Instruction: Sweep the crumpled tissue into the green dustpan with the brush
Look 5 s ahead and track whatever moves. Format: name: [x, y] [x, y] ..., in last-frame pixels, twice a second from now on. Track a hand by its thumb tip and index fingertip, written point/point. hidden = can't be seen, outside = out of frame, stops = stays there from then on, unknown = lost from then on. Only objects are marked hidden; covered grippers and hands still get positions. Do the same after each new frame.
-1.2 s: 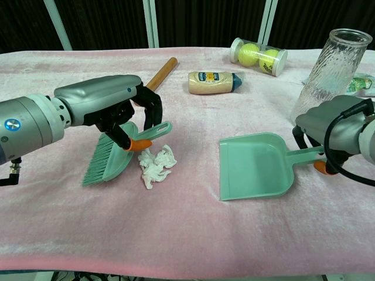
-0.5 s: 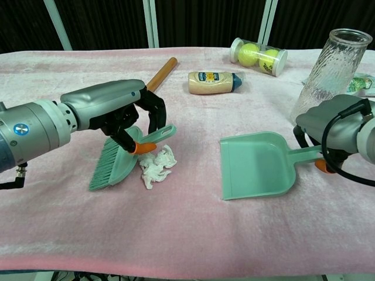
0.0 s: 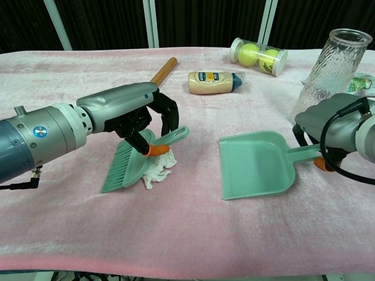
green hand brush: [137, 159] [163, 158] [194, 152] [190, 143] [178, 133] [179, 154] [225, 146] [235, 134] [217, 125] [214, 141] [236, 139]
green dustpan: [263, 164] [261, 163] [256, 163] [252, 164] [248, 165] [247, 167] [245, 168] [245, 168] [244, 168] [243, 170] [240, 170]
crumpled white tissue: [154, 175] hidden [182, 177] [180, 177] [178, 177] [178, 177] hidden [219, 174] [220, 174] [219, 176] [227, 177]
crumpled white tissue: [166, 157] hidden hidden hidden [198, 159] [199, 159] hidden hidden [232, 155] [231, 157] [239, 158]
crumpled white tissue: [148, 159] hidden hidden hidden [179, 157] hidden hidden [211, 153] [212, 154] hidden hidden
left robot hand: [169, 149]/[173, 133] [198, 148]/[201, 133] [230, 139]/[232, 124] [225, 129]/[227, 113] [210, 118]/[212, 102] [213, 140]/[214, 125] [262, 129]/[262, 114] [271, 116]/[270, 100] [249, 105]/[249, 89] [246, 124]/[246, 108] [270, 121]/[269, 105]
right robot hand: [315, 160]/[306, 148] [312, 160]/[303, 147] [307, 160]/[298, 147] [303, 161]/[294, 148] [300, 163]/[291, 150] [301, 164]/[290, 152] [297, 166]/[288, 153] [296, 165]/[287, 153] [296, 167]/[287, 154] [293, 168]/[285, 155] [292, 168]/[283, 155]

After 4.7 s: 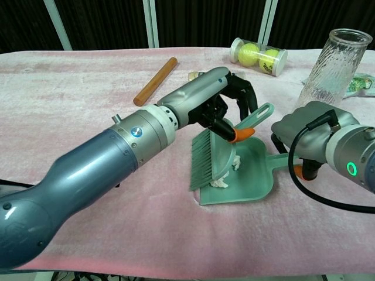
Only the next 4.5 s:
green hand brush: [221, 148] [246, 134] [223, 110] [178, 88] [97, 109] [78, 140] stops
green dustpan: [243, 170] [239, 170] [239, 169] [241, 167] [241, 169] [244, 170] [249, 177] stops
crumpled white tissue: [219, 176] [233, 177] [231, 174] [233, 172] [233, 175] [236, 176] [239, 182] stops
crumpled white tissue: [231, 157] [245, 159] [244, 156] [246, 153] [246, 156] [249, 157] [251, 159] stops
crumpled white tissue: hidden hidden [224, 149] [226, 147] [226, 149] [229, 150] [230, 158] stops
left robot hand: [255, 131]/[254, 115] [281, 115]/[279, 99] [254, 86]/[253, 68] [209, 69]/[209, 53] [131, 109]/[138, 95] [98, 139]/[121, 114] [96, 123]/[127, 75] [93, 116]/[125, 58] [37, 126]/[70, 61] outside
right robot hand: [293, 168]/[285, 155] [291, 167]/[281, 155] [291, 166]/[282, 153] [294, 163]/[284, 151] [294, 168]/[284, 155] [298, 169]/[287, 156] [303, 174]/[287, 158] [314, 173]/[281, 129] [362, 149]/[325, 87] outside

